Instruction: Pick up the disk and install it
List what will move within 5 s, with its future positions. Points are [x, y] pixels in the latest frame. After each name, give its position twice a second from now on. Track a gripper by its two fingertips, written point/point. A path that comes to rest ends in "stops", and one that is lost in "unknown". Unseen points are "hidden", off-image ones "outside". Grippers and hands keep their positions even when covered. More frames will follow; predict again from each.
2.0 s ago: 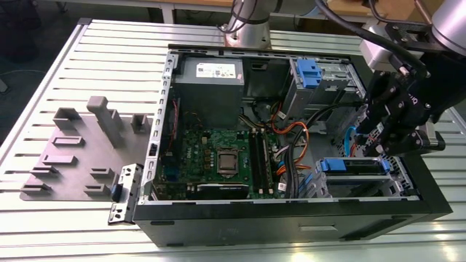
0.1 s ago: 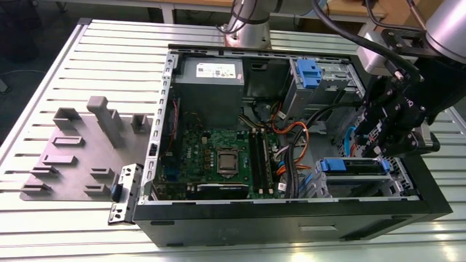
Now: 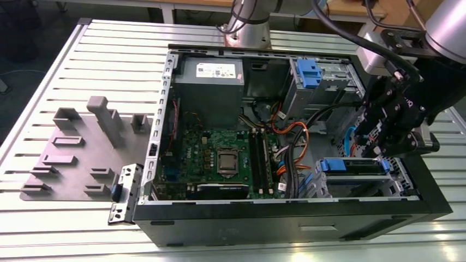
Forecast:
gripper: [362, 135]/[370, 155] [362, 135]/[370, 155] [362, 135]/[370, 155] [363, 139]/[368, 152] [364, 144]/[366, 147] [365, 144]/[366, 147] [365, 145]/[366, 148] [365, 147]/[367, 150] stops

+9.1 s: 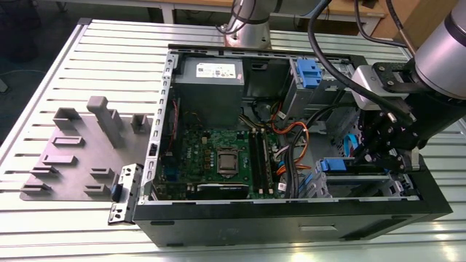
gripper: [361, 157]/[362, 160] [361, 157]/[362, 160] [360, 158]/[361, 161] [359, 158]/[361, 162] [359, 158]/[361, 162] [357, 153]/[363, 167] [357, 151]/[364, 169] [359, 149]/[366, 166] [363, 144]/[370, 162] stops

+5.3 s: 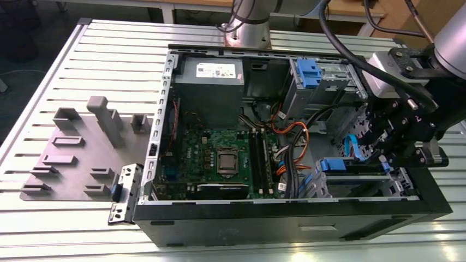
gripper: [368, 144]/[375, 162] [369, 144]/[377, 162] [370, 144]/[378, 162] [370, 144]/[378, 162] [369, 142]/[377, 159] [366, 136]/[373, 153] [364, 133]/[371, 150] [365, 132]/[372, 148] [366, 131]/[374, 147] [369, 131]/[377, 147] [374, 131]/[381, 147]

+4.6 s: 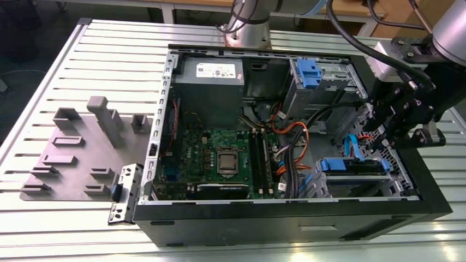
gripper: [370, 131]/[378, 147] [375, 131]/[382, 147] [379, 130]/[387, 146] [380, 131]/[388, 147] [379, 131]/[387, 147] [379, 131]/[387, 147] [380, 132]/[386, 146] [382, 137]/[384, 142] stops

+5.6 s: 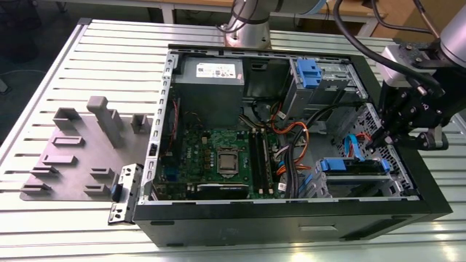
gripper: [380, 140]/[381, 143] [379, 143]/[381, 146] [380, 147]/[382, 150] [381, 150]/[383, 153] [382, 153]/[384, 156] [383, 155]/[384, 158] [382, 156]/[384, 159] stops

